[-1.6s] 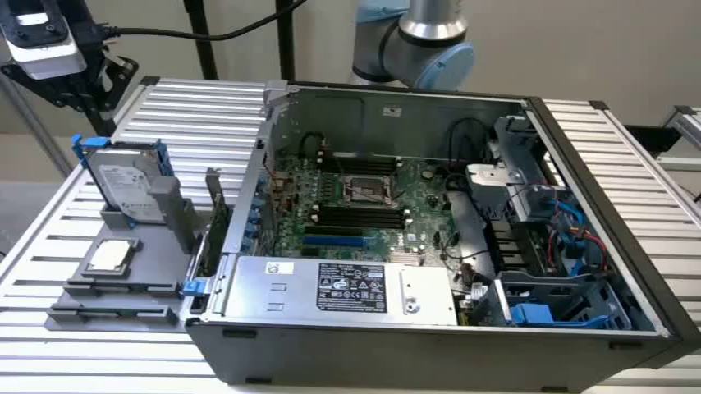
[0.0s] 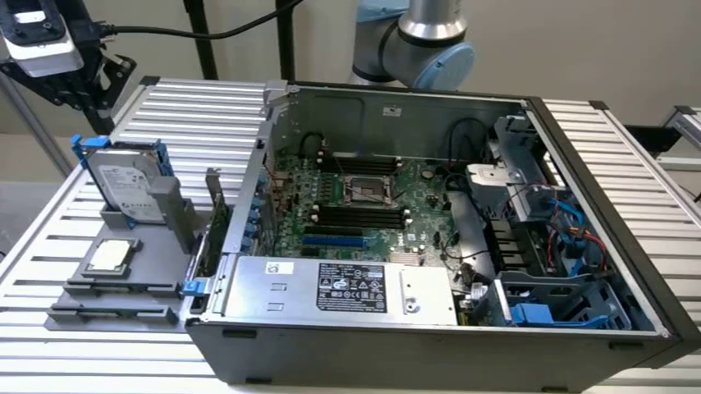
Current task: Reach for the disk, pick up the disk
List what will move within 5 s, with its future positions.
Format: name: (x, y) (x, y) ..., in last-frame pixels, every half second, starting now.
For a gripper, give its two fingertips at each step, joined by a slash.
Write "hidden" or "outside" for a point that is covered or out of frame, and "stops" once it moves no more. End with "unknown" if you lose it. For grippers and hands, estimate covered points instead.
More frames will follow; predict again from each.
black robot gripper: (103, 134)/(108, 132) (96, 130)/(102, 128) (89, 126)/(95, 124) (83, 123)/(90, 120) stops

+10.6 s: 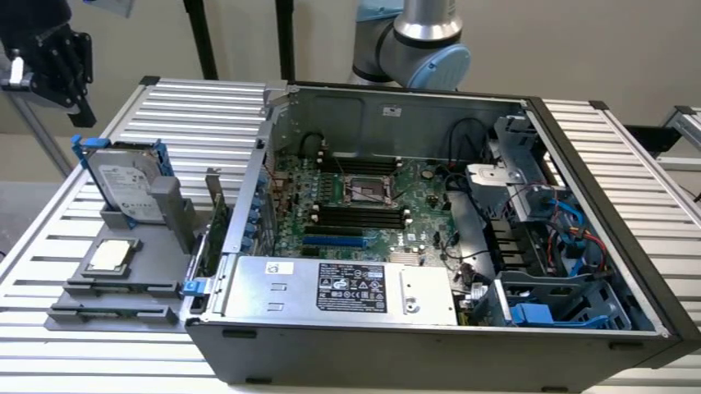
black robot gripper: (84, 126)/(88, 123) (83, 130)/(90, 121) (80, 135)/(93, 117) (83, 140)/(97, 121) (86, 145)/(101, 126) (89, 151)/(103, 131) (91, 156)/(105, 136) (93, 161)/(108, 141) (95, 165)/(109, 147) stops

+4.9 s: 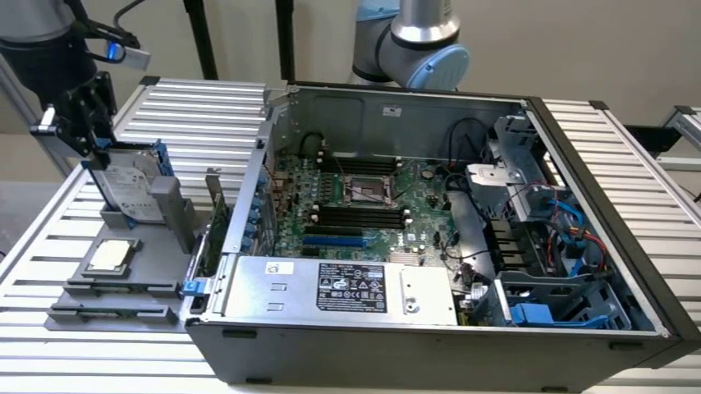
black robot gripper: (99, 169)/(112, 150) (99, 170)/(112, 151) (99, 171)/(112, 152) (99, 172)/(113, 153) (99, 173)/(113, 154) (100, 172)/(110, 158) (102, 171)/(107, 162) stops

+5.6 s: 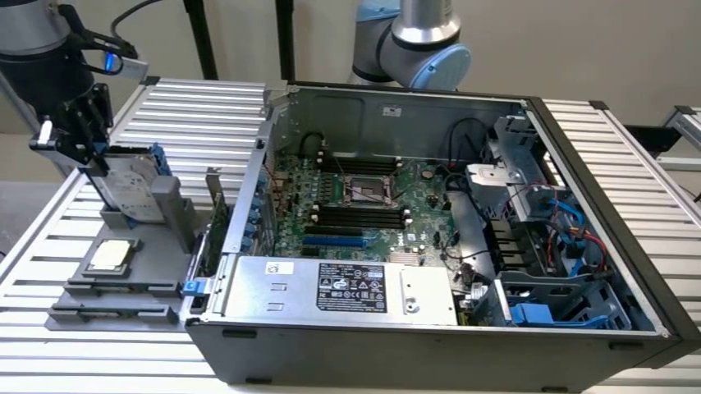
hard disk in blue caddy: (133, 185) (132, 181) (130, 178) (129, 174) (128, 170) (127, 160) (126, 148) (126, 135) (127, 122) (130, 107) (135, 91)
black robot gripper: (98, 176)/(103, 167) (96, 172)/(101, 163) (94, 168)/(100, 159) (93, 164)/(98, 155) (91, 160)/(97, 151) (87, 148)/(93, 139) (83, 134)/(88, 125) (81, 119)/(87, 112) (81, 104)/(86, 96) (84, 87)/(88, 80) (90, 70)/(94, 63)

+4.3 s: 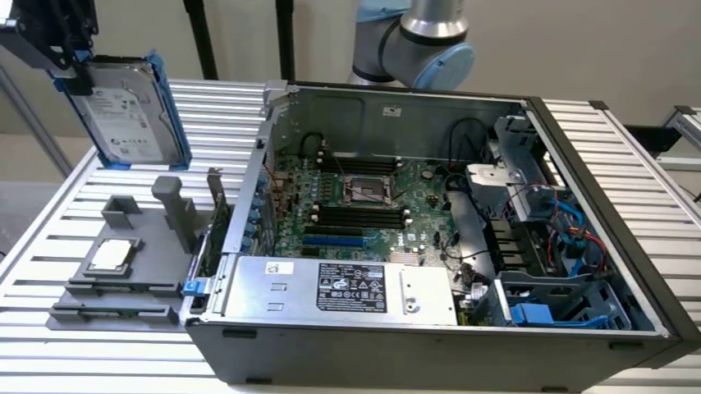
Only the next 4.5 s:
hard disk in blue caddy: (128, 114) (133, 97) (140, 82) (152, 72) (164, 68) (179, 67) (199, 69) (218, 72) (238, 75) (254, 78)
black robot gripper: (81, 94)/(85, 86) (87, 77)/(92, 70) (95, 61)/(100, 54) (105, 48)/(110, 41) (118, 42)/(123, 36) (135, 42)/(139, 36) (157, 44)/(160, 39) (179, 48)/(182, 42) (200, 51)/(203, 45) (217, 54)/(219, 48)

